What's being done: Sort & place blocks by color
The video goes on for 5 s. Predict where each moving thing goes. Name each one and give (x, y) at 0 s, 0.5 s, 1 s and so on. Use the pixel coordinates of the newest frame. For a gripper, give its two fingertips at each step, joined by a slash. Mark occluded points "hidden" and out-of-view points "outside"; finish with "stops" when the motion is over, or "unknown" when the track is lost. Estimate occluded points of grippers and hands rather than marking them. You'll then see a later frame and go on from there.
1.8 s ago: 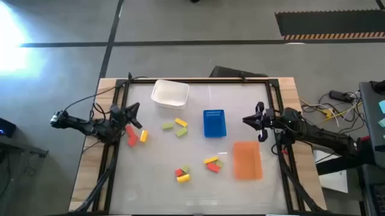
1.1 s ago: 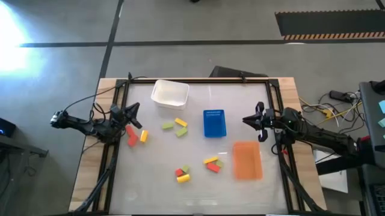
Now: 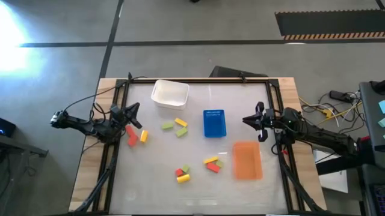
robot's left gripper: (139, 104)/(139, 104) (139, 104)/(139, 104) (139, 104)/(139, 104) (139, 104)/(139, 104) (139, 104)/(139, 104) (137, 101)/(137, 101) (132, 99)/(132, 99) (132, 99)/(132, 99) (131, 97)/(131, 97) (137, 100)/(137, 100) (137, 100)/(137, 100)
robot's right gripper: (241, 122)/(241, 121) (241, 122)/(241, 121) (241, 122)/(241, 121) (241, 122)/(241, 121) (243, 118)/(243, 117) (245, 109)/(245, 108) (251, 98)/(251, 97) (237, 93)/(237, 92) (219, 104)/(219, 103) (198, 116)/(198, 116) (184, 135)/(184, 135)

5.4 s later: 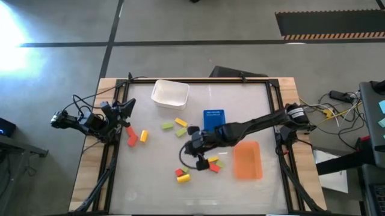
robot's right gripper: (185, 153)/(185, 153) (185, 157)/(184, 156) (183, 166)/(180, 156) (187, 171)/(183, 163) (188, 170)/(185, 162) (186, 171)/(183, 163) (186, 169)/(184, 165) (195, 157)/(194, 152) (224, 151)/(226, 146) (244, 154)/(246, 151) (243, 158)/(247, 152)

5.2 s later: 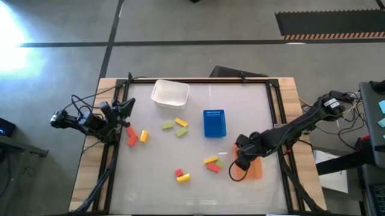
robot's left gripper: (136, 100)/(137, 100) (145, 108)/(145, 108) (159, 112)/(159, 112) (148, 126)/(149, 126) (142, 134)/(143, 134) (141, 132)/(147, 135) (143, 133)/(148, 136) (145, 134)/(149, 136) (156, 128)/(158, 132) (177, 103)/(176, 108) (181, 90)/(180, 95)
robot's right gripper: (240, 158)/(244, 151) (223, 142)/(225, 136) (211, 135)/(211, 131) (217, 129)/(217, 127) stops

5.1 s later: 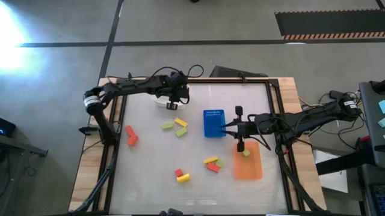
long green block: (168, 126) (168, 126) (168, 126) (168, 126) hidden hidden hidden (168, 126) (174, 125) (184, 128) (194, 130)
robot's left gripper: (180, 91)/(180, 95) (179, 90)/(177, 94) (177, 87)/(176, 92) (175, 86)/(175, 92) (173, 109)/(174, 115) (170, 120)/(172, 126) (168, 122)/(169, 128) (166, 125)/(168, 128) (174, 123)/(176, 127) (187, 125)/(188, 130) (193, 129)/(194, 134)
robot's right gripper: (219, 130)/(219, 128) (219, 130)/(219, 127) (219, 130)/(219, 127) (219, 130)/(219, 127) (219, 130)/(219, 127) (219, 130)/(219, 127) (219, 130)/(219, 127) (219, 130)/(219, 127) (218, 131)/(218, 129) (209, 134)/(209, 131) (200, 132)/(201, 124)

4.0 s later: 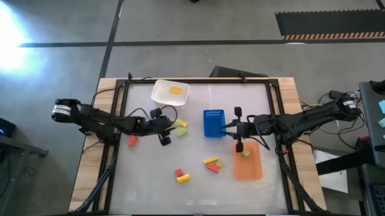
long green block: (174, 125) (184, 128) (194, 130) (196, 129) (198, 129) (202, 131) (206, 134) (210, 137) hidden hidden hidden
robot's left gripper: (174, 123)/(176, 127) (187, 125)/(188, 130) (193, 129)/(194, 134) (195, 127)/(196, 132) (198, 128)/(199, 133) (198, 128)/(199, 133) (197, 129)/(198, 137) (191, 127)/(193, 139) (182, 117)/(186, 128) stops
robot's right gripper: (218, 131)/(218, 129) (209, 134)/(209, 131) (200, 132)/(201, 124) (198, 133)/(199, 121) (197, 132)/(198, 122) (197, 131)/(197, 126) (197, 131)/(198, 126) (206, 138)/(206, 133) (237, 152)/(238, 148) (244, 166)/(244, 162) (244, 167)/(244, 162)

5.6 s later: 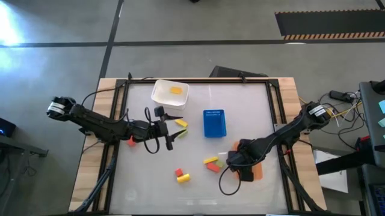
yellow block: (181, 122) (181, 122) (181, 122) (181, 122) (181, 122) (181, 123) (181, 124) (179, 120) (177, 112) hidden (170, 98)
robot's left gripper: (183, 118)/(186, 129) (181, 120)/(184, 131) (177, 122)/(178, 131) (181, 117)/(180, 126) (183, 119)/(181, 126) (182, 119)/(181, 127) (181, 123)/(180, 126) (180, 122)/(180, 125) (174, 98)/(174, 102) (171, 92)/(171, 94) (171, 91)/(171, 96)
robot's right gripper: (242, 169)/(242, 161) (237, 159)/(237, 153) (231, 152)/(231, 148) stops

